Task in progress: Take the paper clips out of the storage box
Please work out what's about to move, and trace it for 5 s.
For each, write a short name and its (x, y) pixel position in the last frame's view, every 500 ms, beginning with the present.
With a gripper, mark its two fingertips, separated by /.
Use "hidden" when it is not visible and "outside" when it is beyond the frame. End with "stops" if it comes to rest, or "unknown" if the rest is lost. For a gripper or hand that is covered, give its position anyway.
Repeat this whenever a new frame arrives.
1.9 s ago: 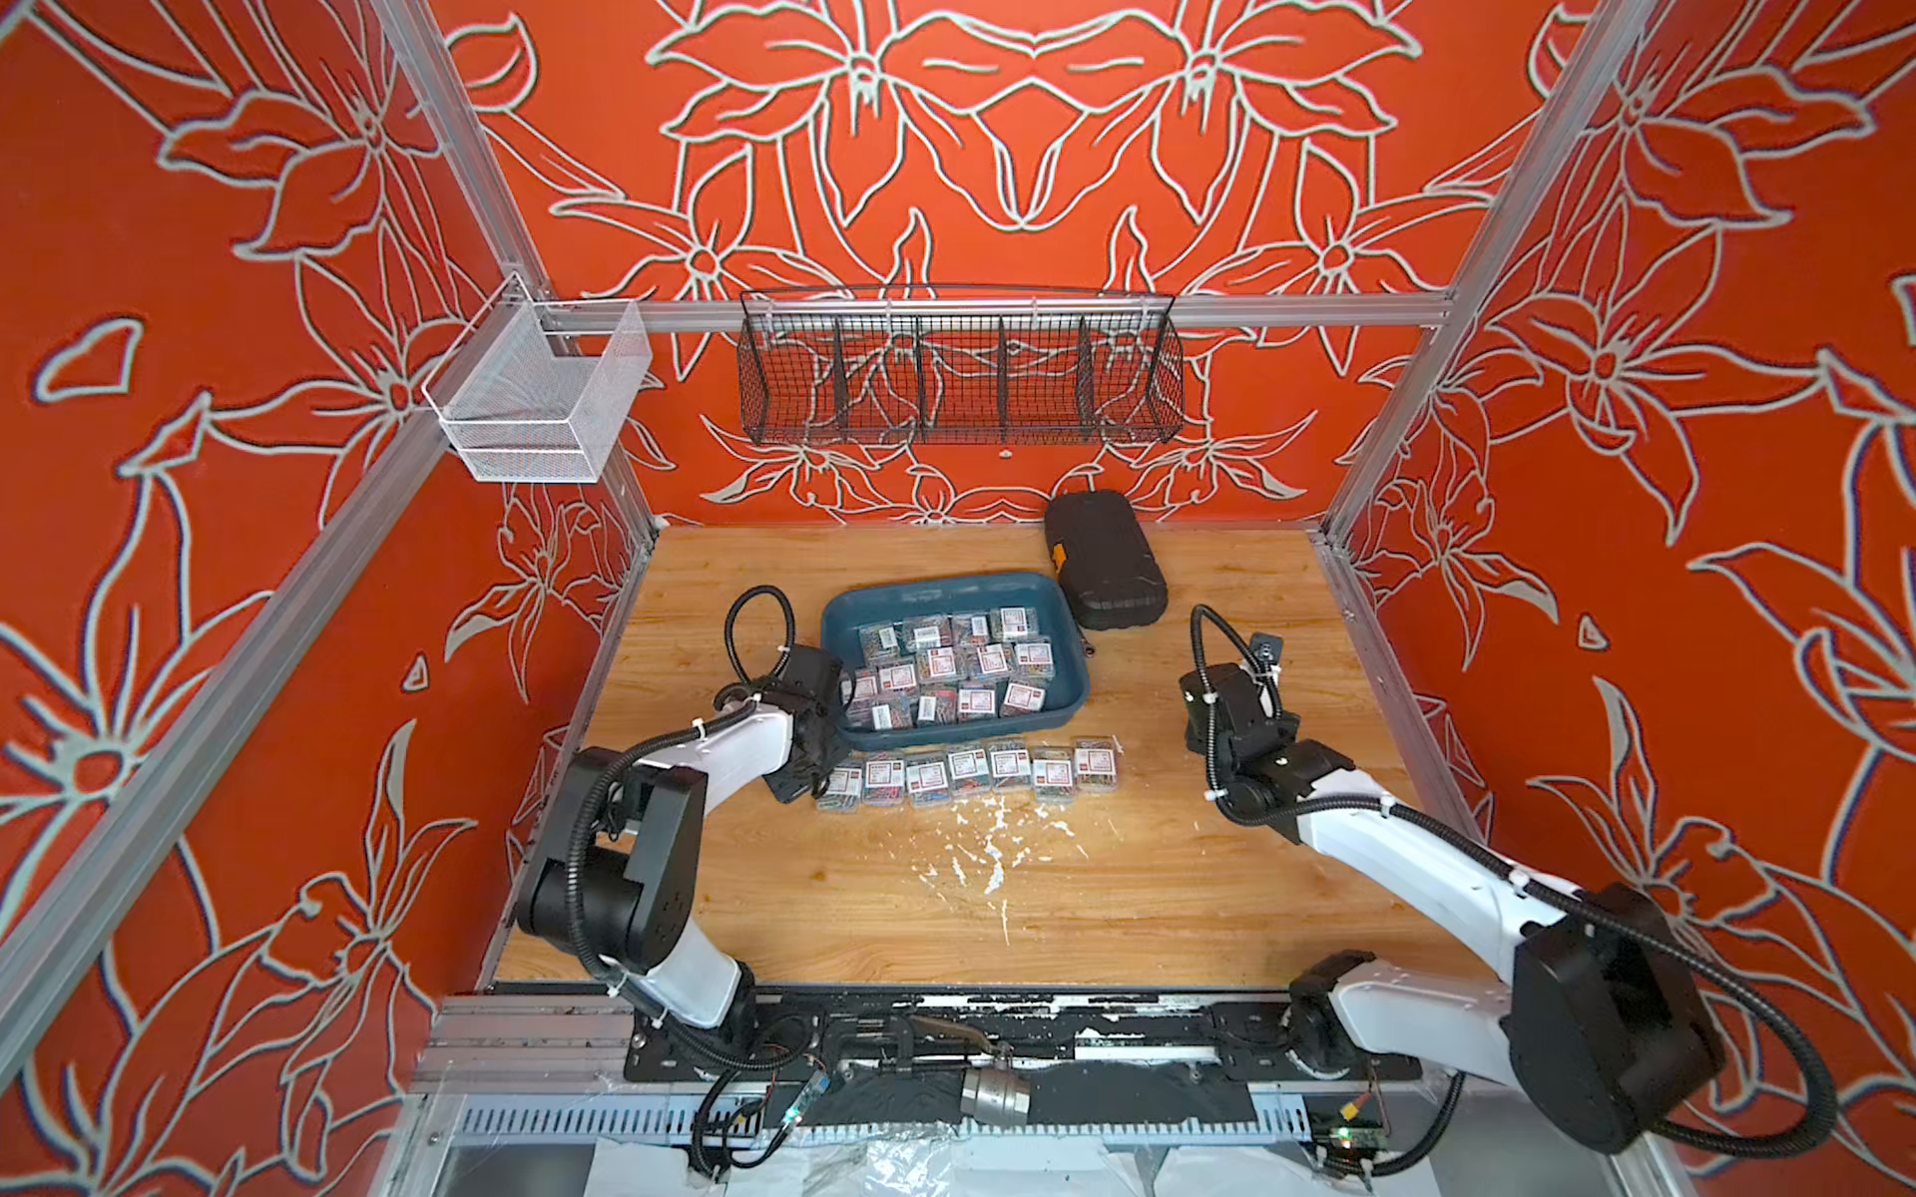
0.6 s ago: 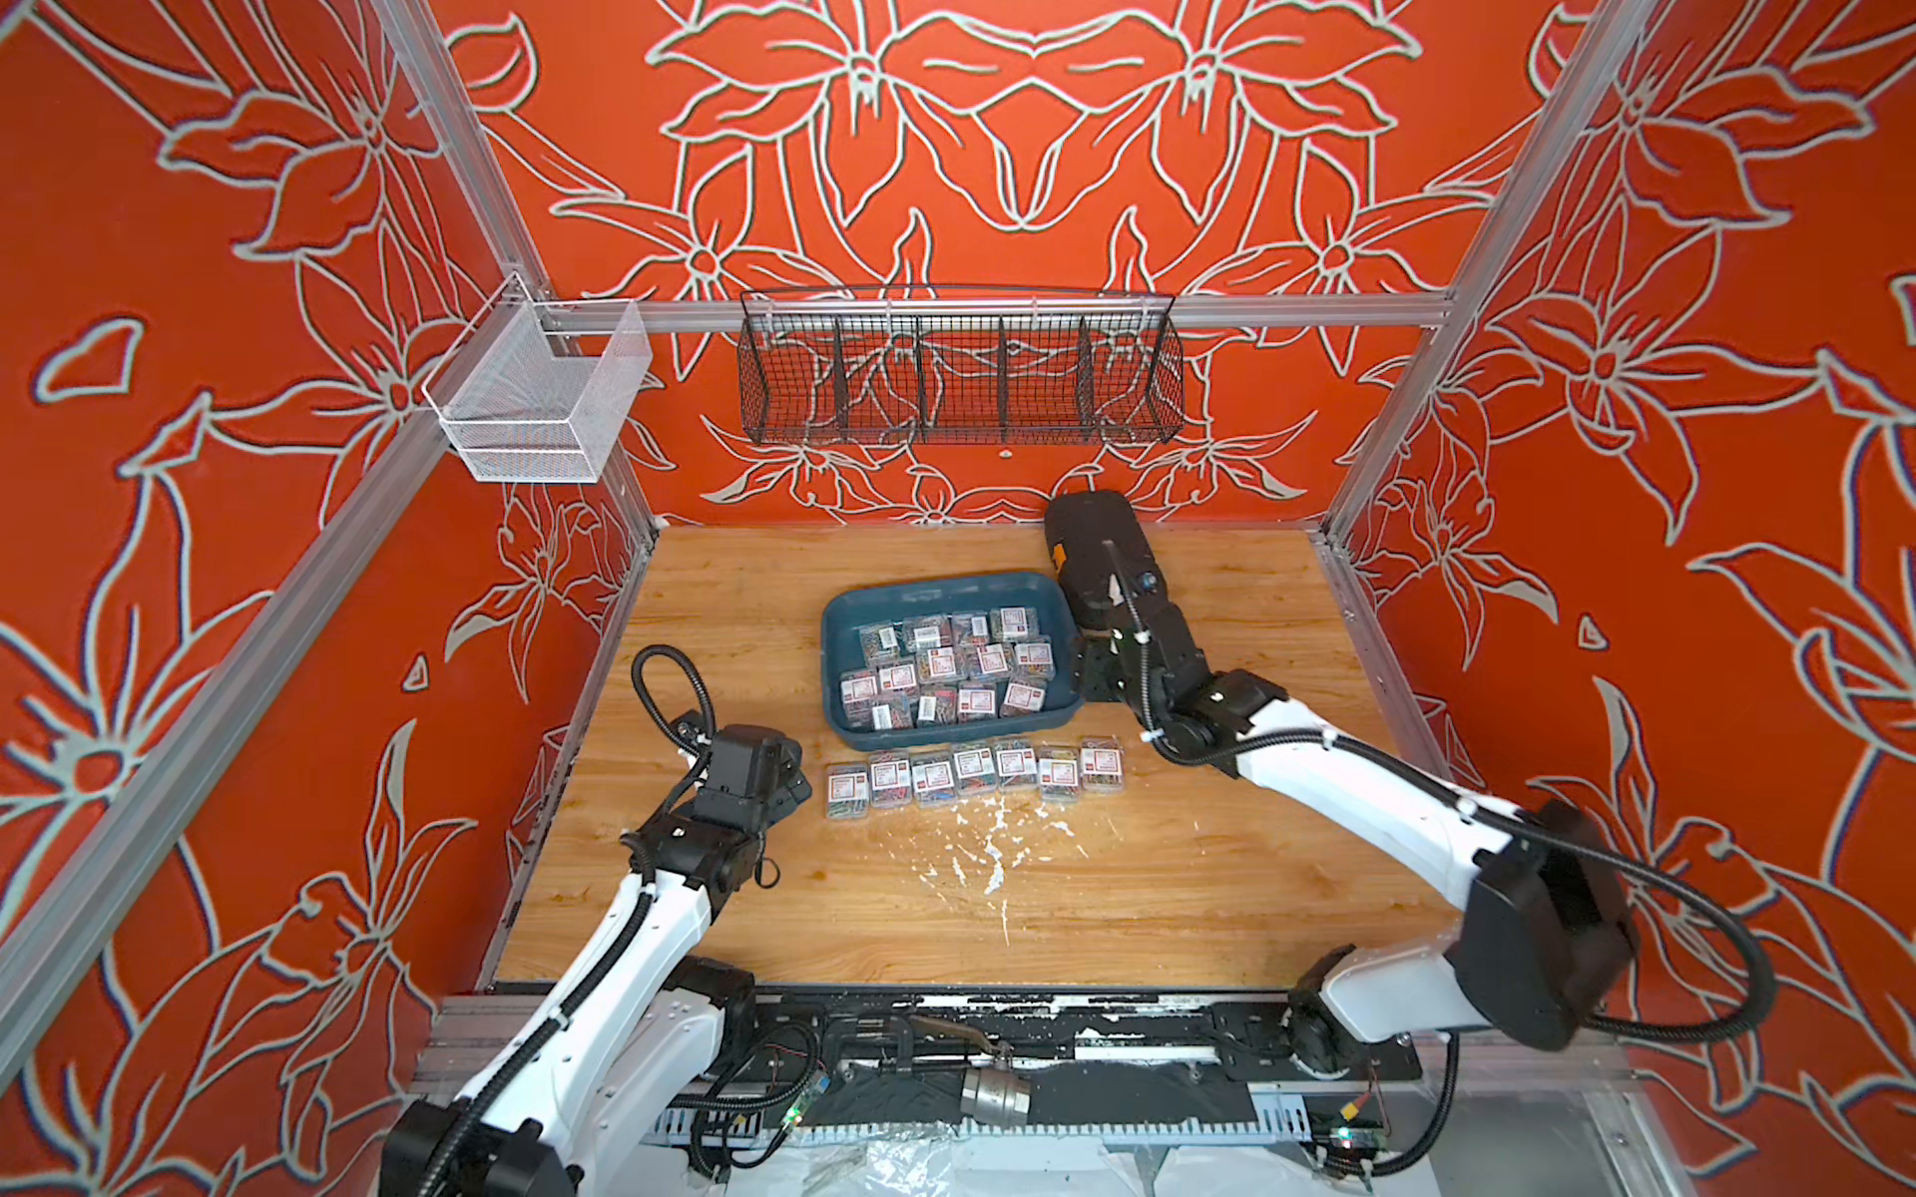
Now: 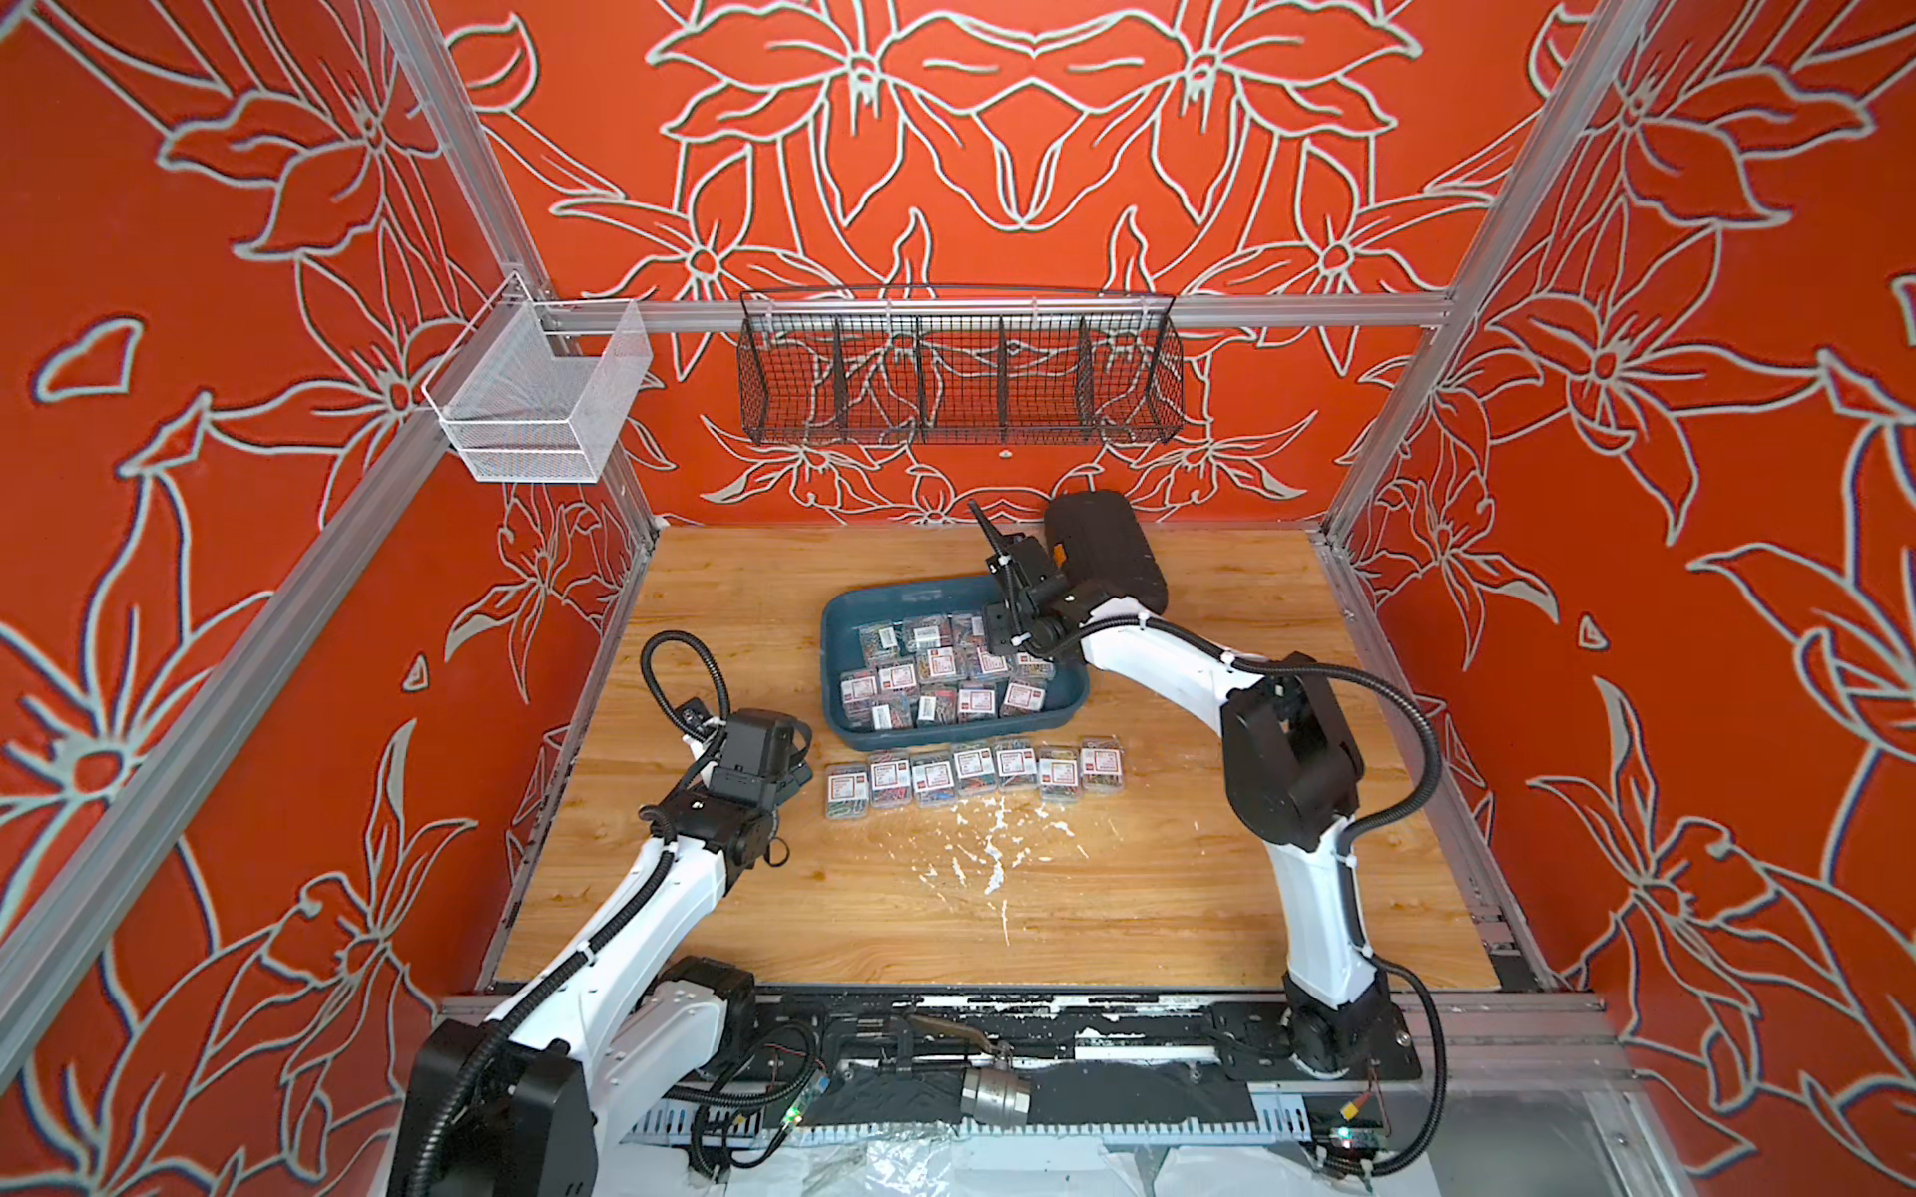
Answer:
small clear paper clip box: (1033, 658) (1033, 658) (1029, 660) (1024, 660) (1035, 646) (1070, 644) (1108, 676) hidden hidden (1139, 763) (1144, 763)
right gripper: (1003, 649)/(1042, 652) (1006, 658)/(1047, 661) (1008, 664)/(1048, 666) (1006, 666)/(1045, 666) (1018, 654)/(1054, 654) (1055, 655)/(1087, 653) (1103, 709)/(1129, 697) (1145, 778)/(1154, 742) (1136, 778)/(1143, 742) stops

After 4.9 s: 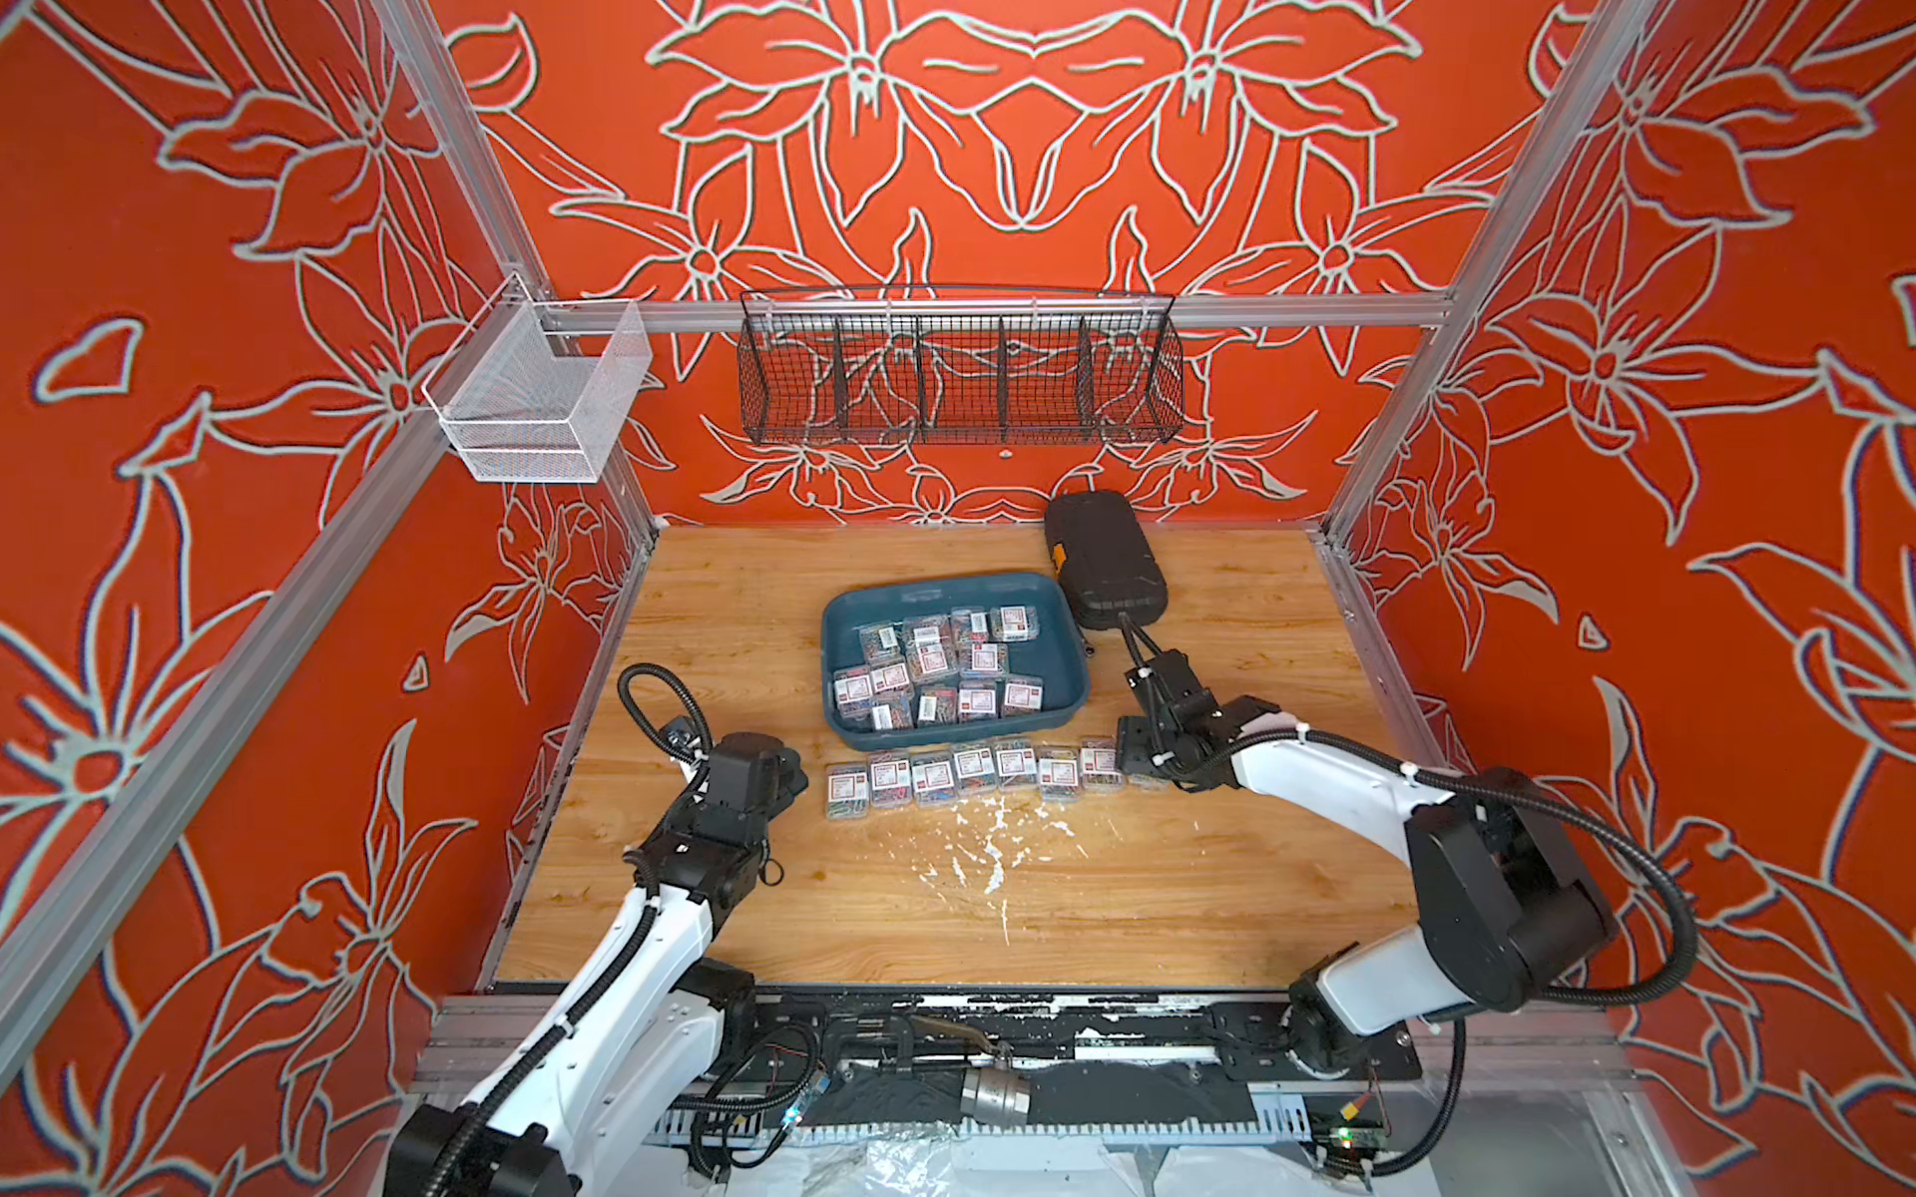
left gripper: (781, 811)/(805, 781) (781, 811)/(805, 781) (781, 811)/(805, 781) (781, 811)/(805, 781) (781, 811)/(805, 783) (781, 811)/(805, 784) (787, 799)/(812, 772) (815, 763)/(843, 736) (894, 701)/(929, 674) (963, 676)/(1003, 660) (970, 673)/(1015, 665)
right gripper: (1126, 769)/(1132, 733) (1156, 748)/(1168, 709) (1144, 739)/(1165, 706) (1138, 745)/(1165, 718) (1142, 750)/(1171, 725) (1142, 748)/(1172, 727) (1154, 741)/(1179, 718) (1184, 734)/(1202, 704) (1205, 738)/(1226, 721) stops

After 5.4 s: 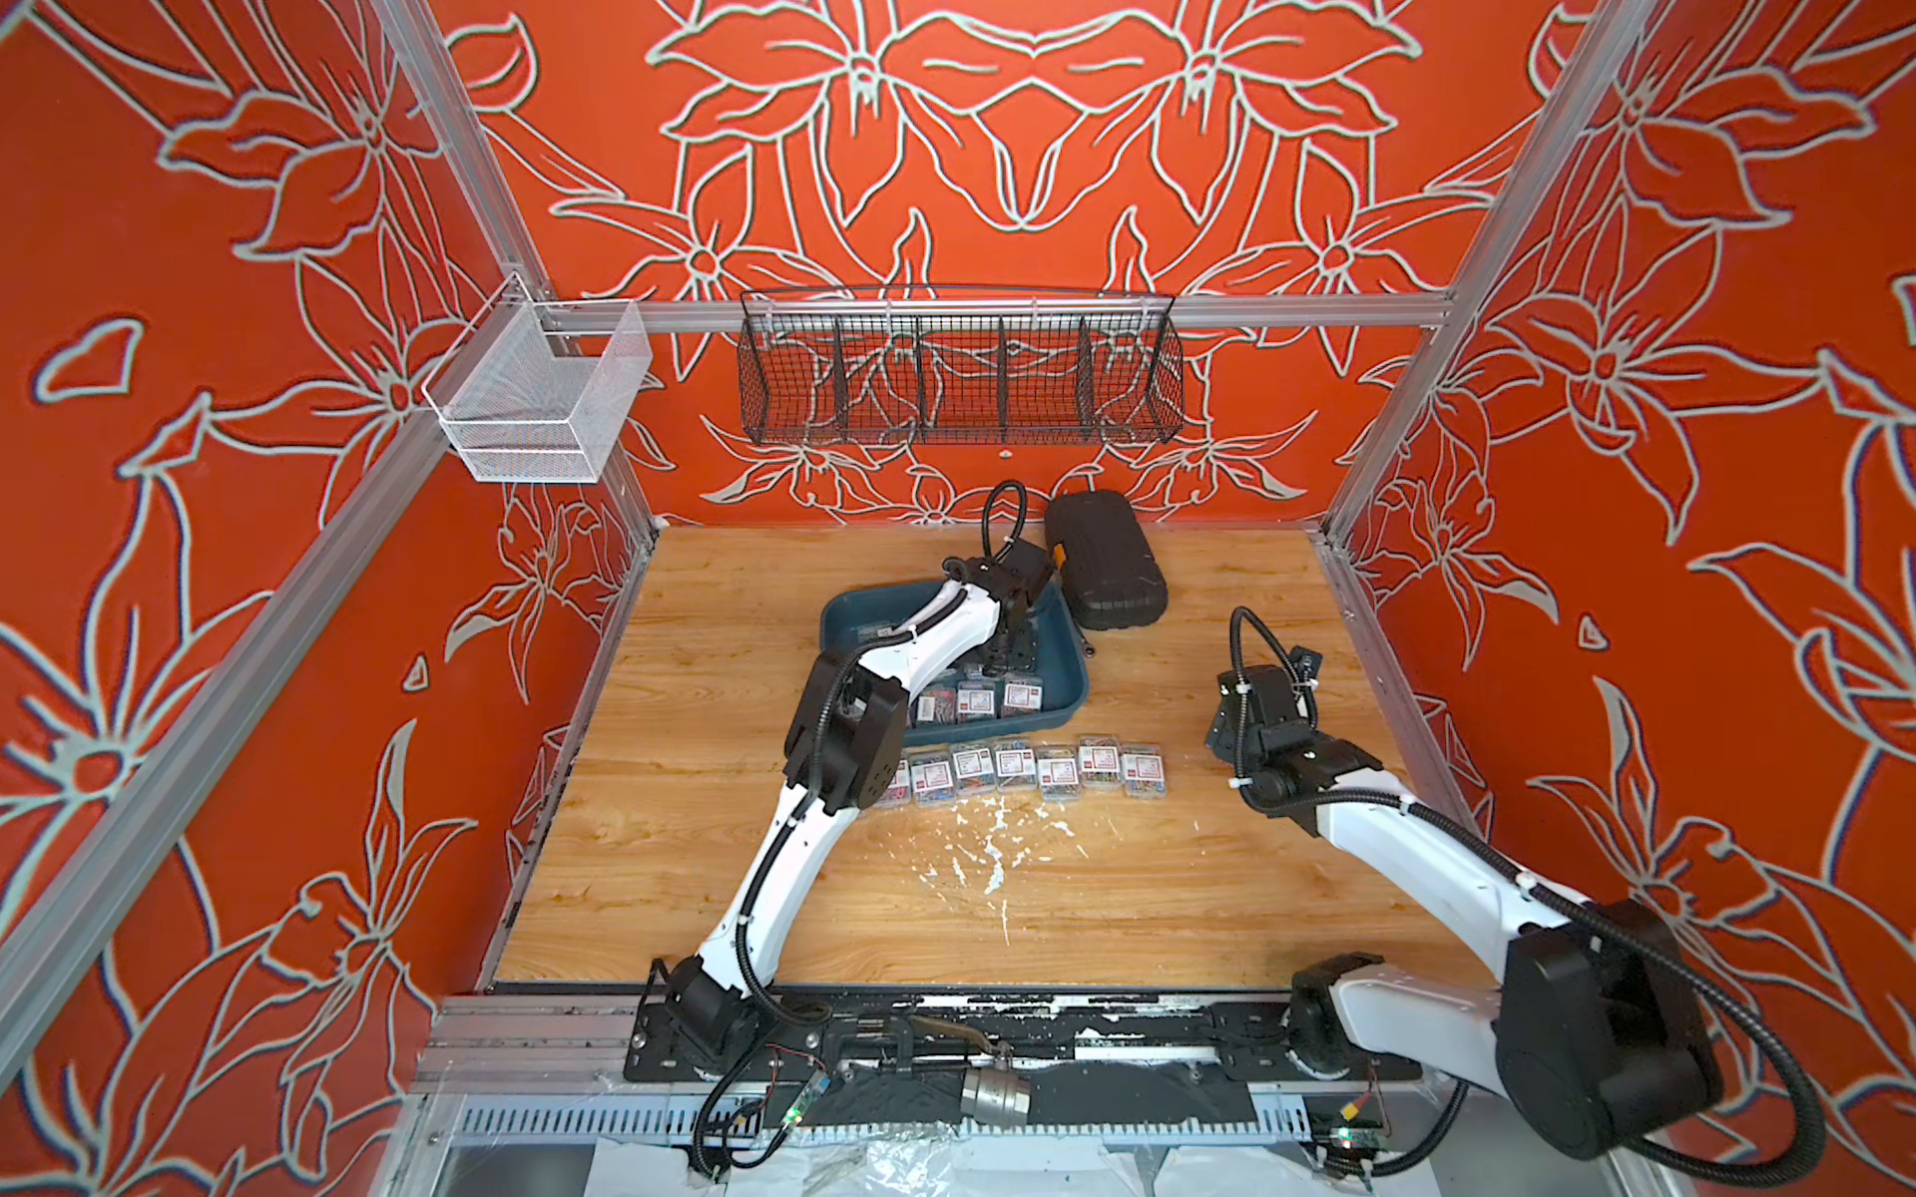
left gripper: (970, 673)/(1015, 667) (967, 667)/(1003, 664) (958, 661)/(997, 655) (907, 717)/(941, 698) (812, 798)/(842, 774) (739, 865)/(769, 844) (739, 880)/(772, 862) (742, 886)/(775, 883) (748, 862)/(781, 862) (757, 835)/(790, 838) (765, 819)/(802, 825)

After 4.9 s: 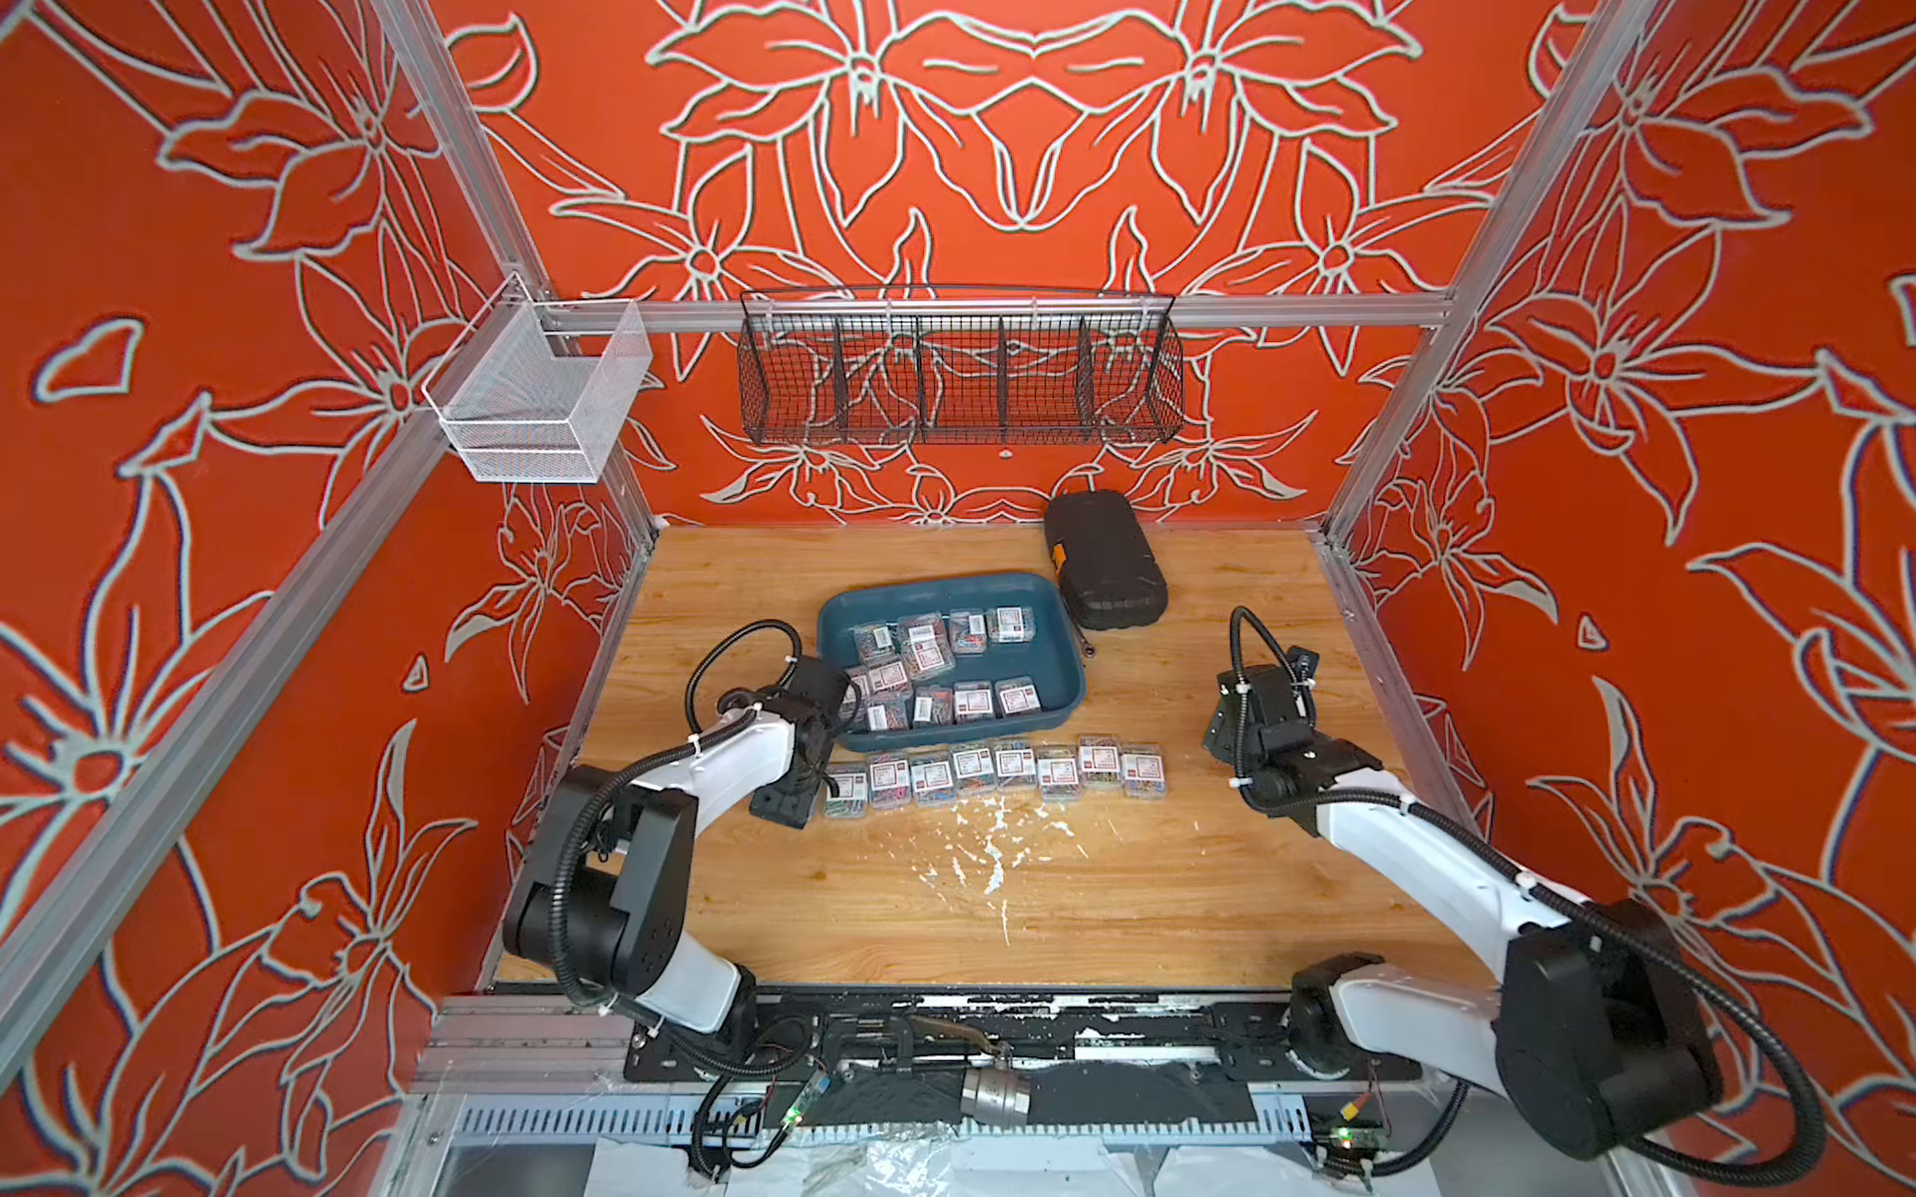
left gripper: (766, 817)/(802, 823) (760, 829)/(799, 835) (759, 824)/(808, 813) (759, 820)/(815, 796) (756, 820)/(810, 796) (760, 804)/(803, 774) (787, 766)/(817, 736) (784, 787)/(823, 751) (782, 800)/(818, 759) (802, 737)/(841, 709) (859, 682)/(900, 660)
right gripper: (1209, 745)/(1230, 730) (1209, 745)/(1230, 730) (1209, 745)/(1230, 730) (1209, 745)/(1230, 730) (1209, 745)/(1230, 730) (1187, 732)/(1203, 699) (1069, 694)/(1075, 652) (970, 682)/(967, 640) (930, 687)/(927, 650) (929, 692)/(927, 655) (966, 693)/(965, 655)

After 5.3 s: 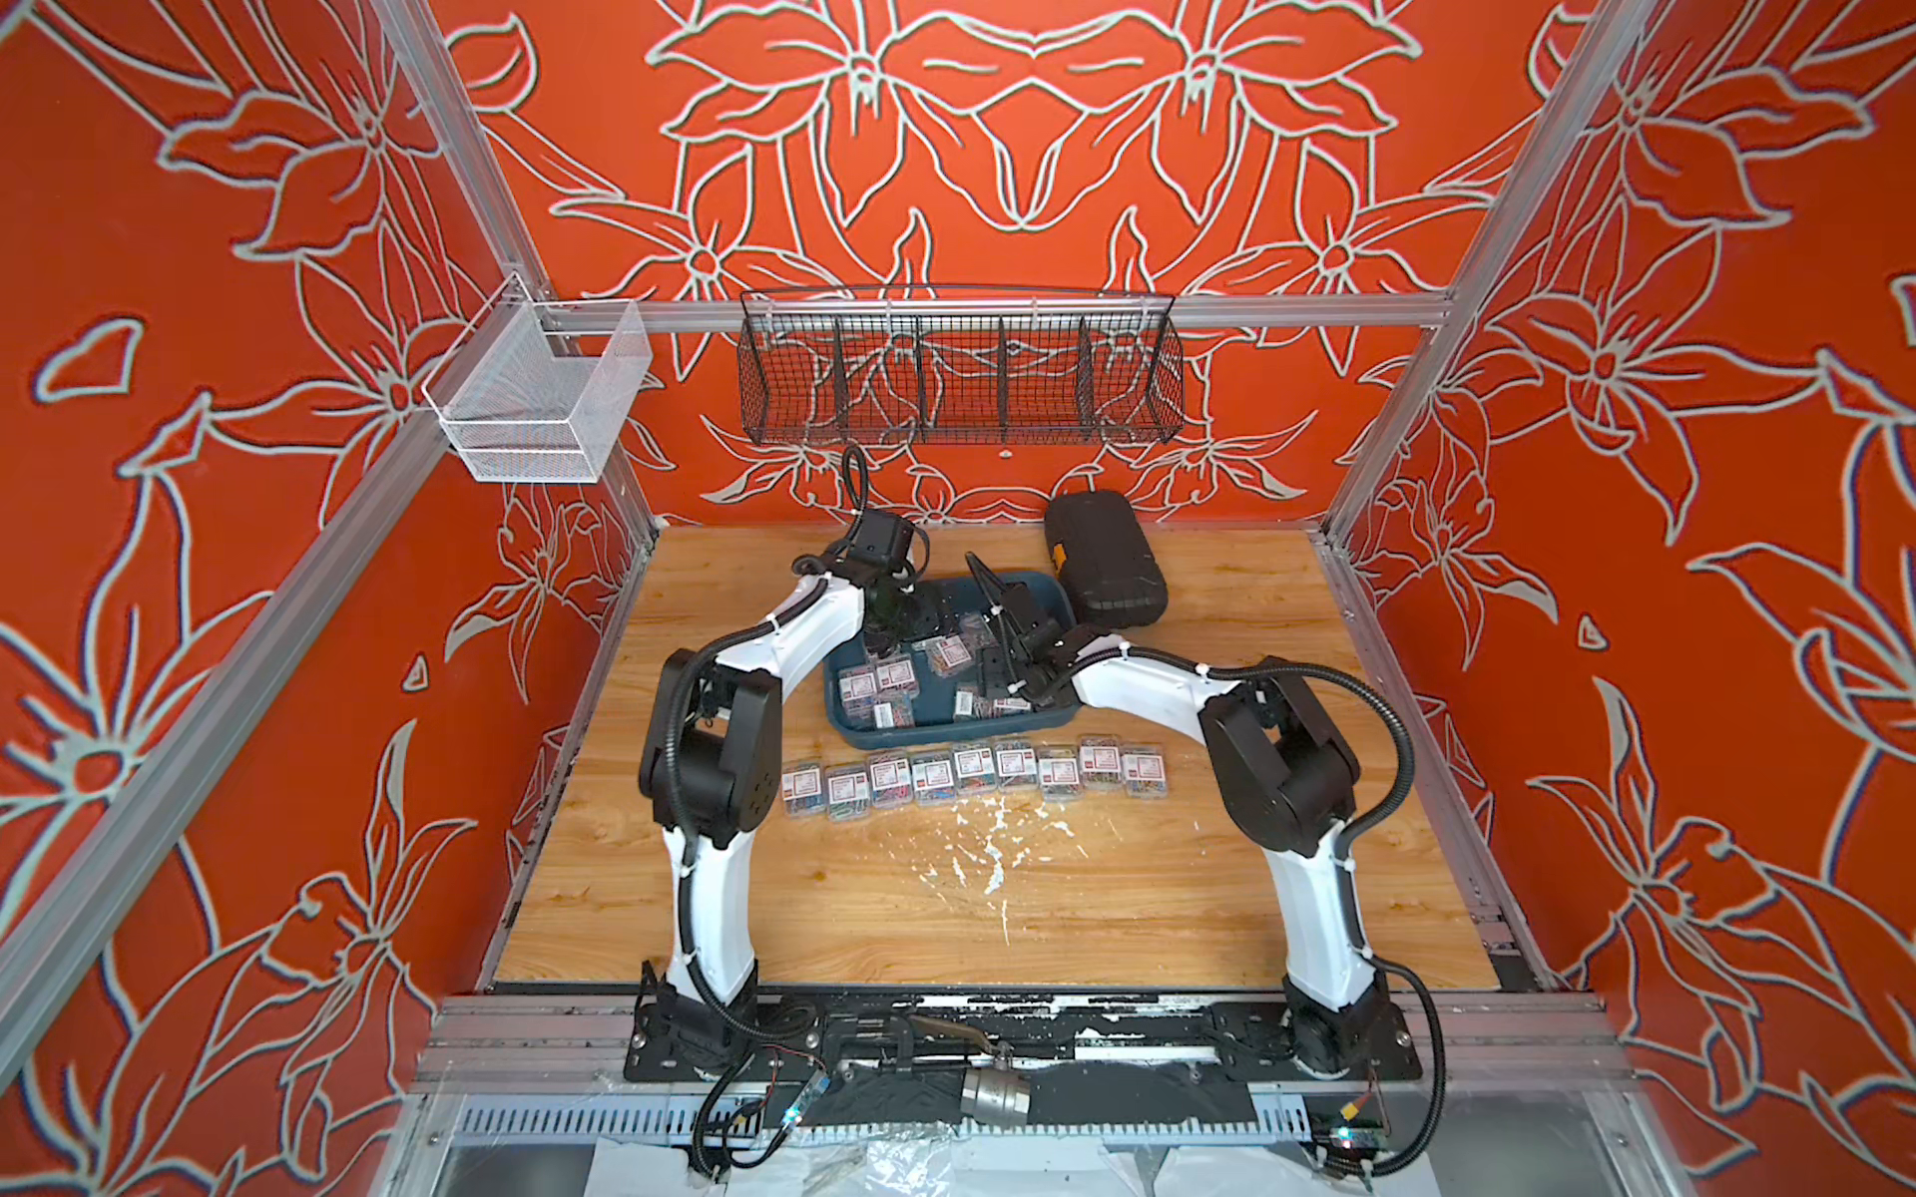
small clear paper clip box: (949, 655) (952, 658) (955, 664) (955, 666) (955, 669) (953, 674) (948, 674) (943, 668) (910, 671) (801, 741) (763, 798)
left gripper: (889, 652)/(931, 634) (931, 652)/(973, 648) (940, 658)/(984, 663) (937, 667)/(983, 678) (935, 670)/(984, 684) (935, 664)/(984, 676) (929, 661)/(974, 671) (923, 653)/(967, 656) (890, 656)/(932, 656) (782, 726)/(824, 726) (739, 786)/(787, 780)
right gripper: (985, 694)/(985, 655) (1010, 691)/(1013, 650) (1101, 688)/(1104, 644) (1143, 688)/(1149, 643) (1171, 689)/(1181, 644) (1177, 691)/(1188, 646) (1187, 693)/(1196, 648) (1216, 700)/(1220, 652) stops

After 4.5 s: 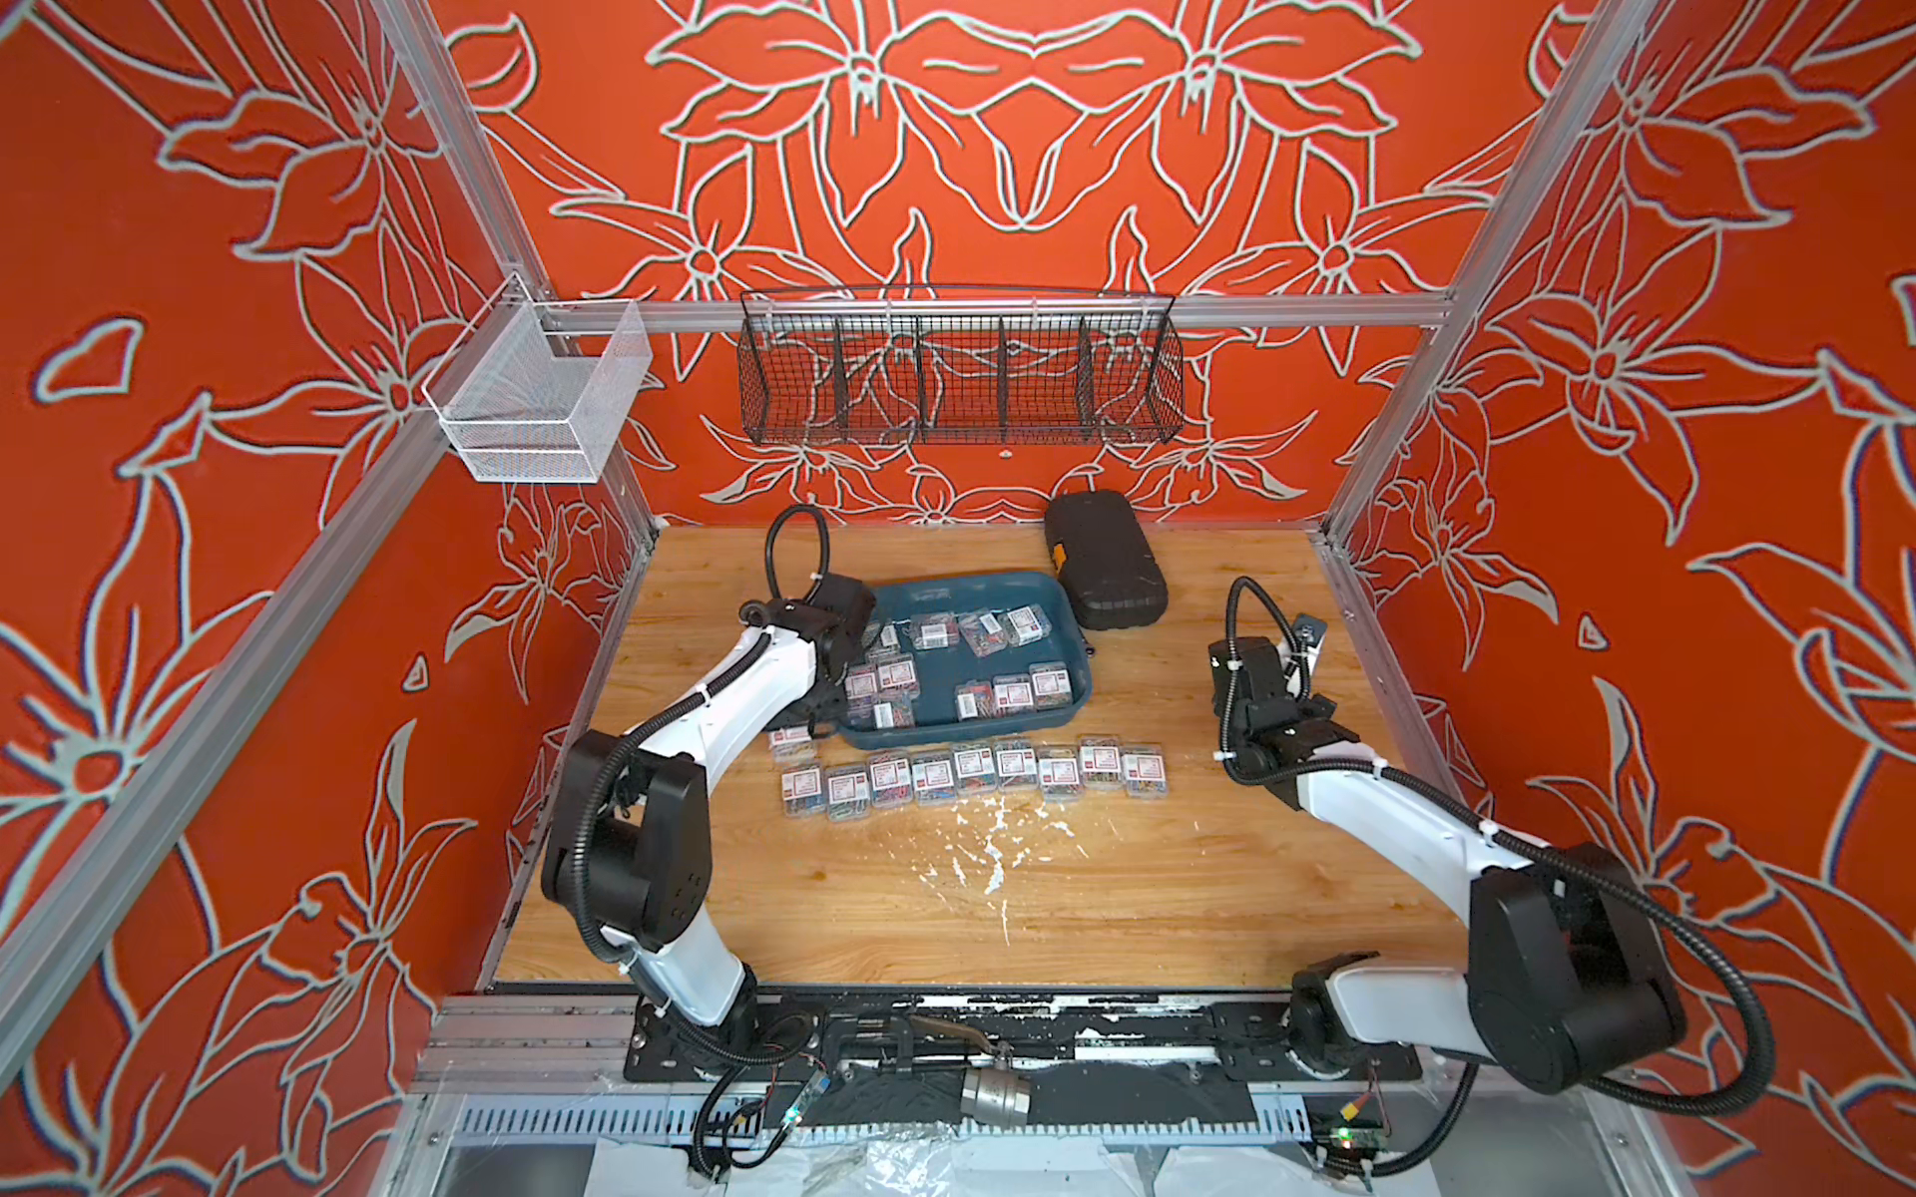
small clear paper clip box: (793, 745) (760, 802) (756, 794) (752, 797) (755, 799) (760, 797) (763, 796) (763, 796) hidden hidden hidden
left gripper: (775, 730)/(817, 730) (737, 790)/(784, 784) (729, 785)/(781, 774) (721, 791)/(781, 773) (718, 805)/(778, 778) (718, 803)/(777, 780) (726, 803)/(781, 780) (765, 807)/(806, 776) stops
right gripper: (1216, 697)/(1216, 649) (1218, 700)/(1221, 652) (1218, 700)/(1221, 652) (1218, 700)/(1221, 652) (1218, 701)/(1221, 653) (1215, 706)/(1221, 654) (1187, 705)/(1195, 652) (1061, 684)/(1065, 637) (971, 687)/(972, 643) (900, 696)/(896, 655) (892, 702)/(884, 663)

